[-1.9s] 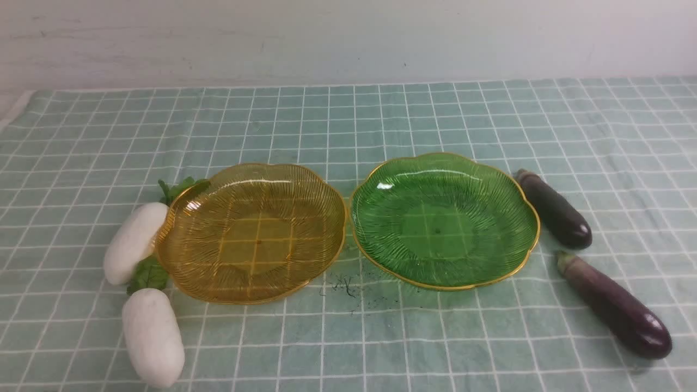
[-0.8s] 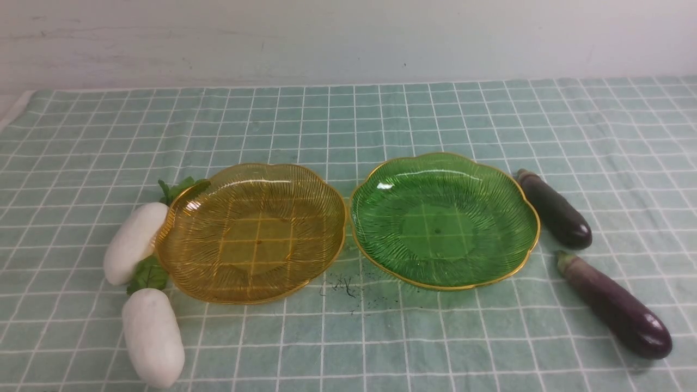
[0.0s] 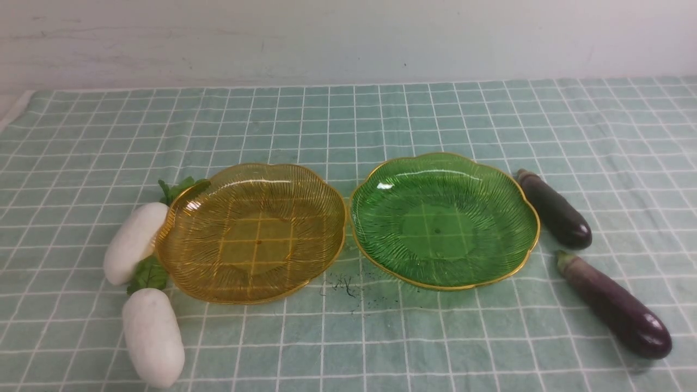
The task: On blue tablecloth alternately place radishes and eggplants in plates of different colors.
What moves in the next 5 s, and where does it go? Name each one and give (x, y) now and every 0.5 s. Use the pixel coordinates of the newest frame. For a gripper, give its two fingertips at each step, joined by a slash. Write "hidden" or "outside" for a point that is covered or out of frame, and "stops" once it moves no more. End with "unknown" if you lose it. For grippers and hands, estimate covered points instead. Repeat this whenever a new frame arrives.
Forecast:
purple eggplant: (617, 307) (617, 307) (617, 307) (617, 307) (614, 294) (604, 262) (554, 243) (476, 232) (399, 221) (393, 222) (392, 222)
robot's left gripper: outside (97, 369)/(97, 369) (144, 350)/(144, 350) (150, 339)/(150, 339) (151, 340)/(152, 340) (151, 342)/(152, 342) stops
robot's right gripper: outside outside outside (642, 293)/(666, 292) (608, 321)/(651, 313) (611, 318)/(639, 313) (463, 191)/(484, 192) (445, 210)/(470, 210) (445, 196)/(480, 193) (534, 180)/(568, 165) (550, 224)/(585, 209)

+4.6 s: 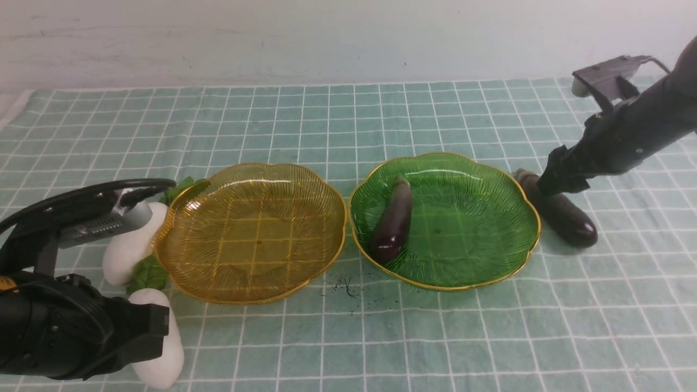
dark purple eggplant: (560, 210) (565, 205) (570, 200) (512, 140) (429, 217) (432, 224) stops
white radish with leaves: (151, 331) (151, 331) (151, 331) (151, 331) (151, 331) (151, 331) (150, 333) (147, 336) (142, 337) (131, 340) (125, 344)
robot's left gripper: (155, 344)/(157, 344) (155, 344)/(157, 344) (155, 344)/(157, 344) (155, 344)/(157, 344) (153, 345)/(159, 344) (128, 342)/(159, 338) (120, 342)/(159, 333) (136, 335)/(169, 328) (106, 324)/(140, 320) (141, 244)/(141, 244) (98, 329)/(136, 322)
robot's right gripper: (543, 188)/(578, 172) (550, 228)/(584, 214) (570, 223)/(592, 214) (499, 159)/(524, 163) (421, 235)/(448, 234) (419, 197)/(470, 198) (500, 10)/(552, 15) outside (531, 102)/(582, 99) (531, 105)/(581, 101) (540, 106)/(592, 100)

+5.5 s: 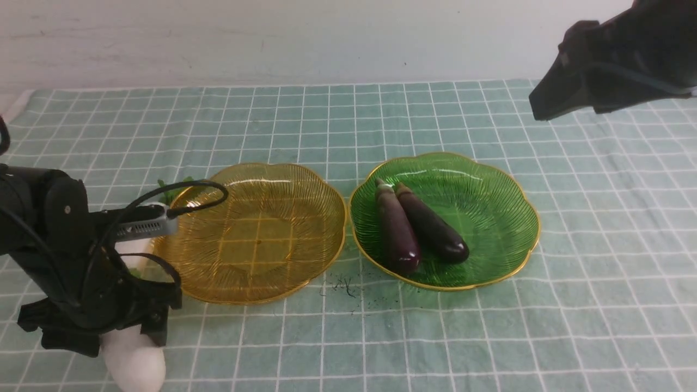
white radish with leaves: (131, 343) (111, 323) (215, 210) (261, 226) (280, 244) stops
white radish with leaves: (139, 236) (139, 236) (139, 236) (139, 236) (142, 237) (142, 237) (142, 237) (147, 235) (174, 223) (201, 212) (229, 216)
robot's left gripper: (102, 343)/(161, 335) (85, 333)/(139, 329) (193, 213)/(235, 211) (244, 230)/(283, 232) (233, 185)/(271, 191) (83, 183)/(84, 183) (112, 254)/(141, 253) (97, 273)/(139, 274) (78, 236)/(112, 240) (181, 188)/(212, 185) (187, 241)/(222, 241)
robot's right gripper: (540, 107)/(591, 100) (538, 109)/(588, 103) (548, 101)/(596, 94) outside outside outside outside outside outside outside outside

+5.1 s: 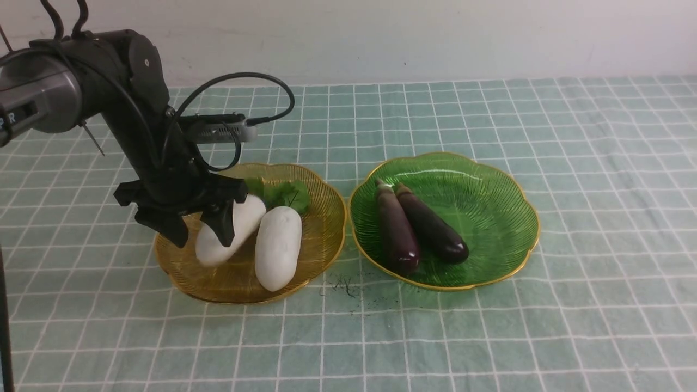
white radish with leaves: (233, 225) (229, 242) stops
robot's left gripper: (188, 241)/(225, 241) (190, 241)/(232, 241) (209, 236)/(214, 236) (212, 232)/(212, 232) (212, 227)/(212, 227) (158, 138)/(158, 138) (33, 125)/(33, 125) (8, 250)/(8, 250) (23, 270)/(23, 270) (58, 341)/(58, 341) outside

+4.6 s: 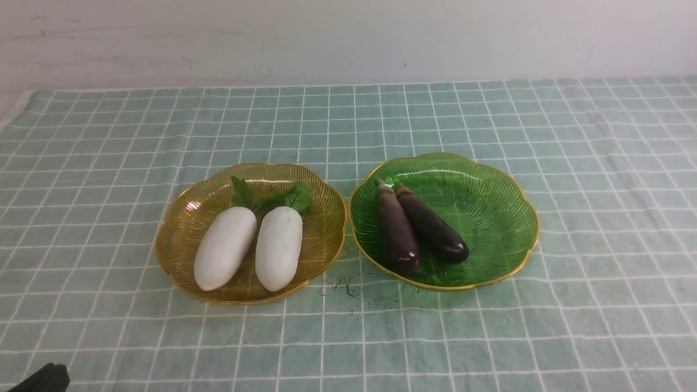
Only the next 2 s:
robot's left gripper: (61, 367)/(61, 367) outside outside stops

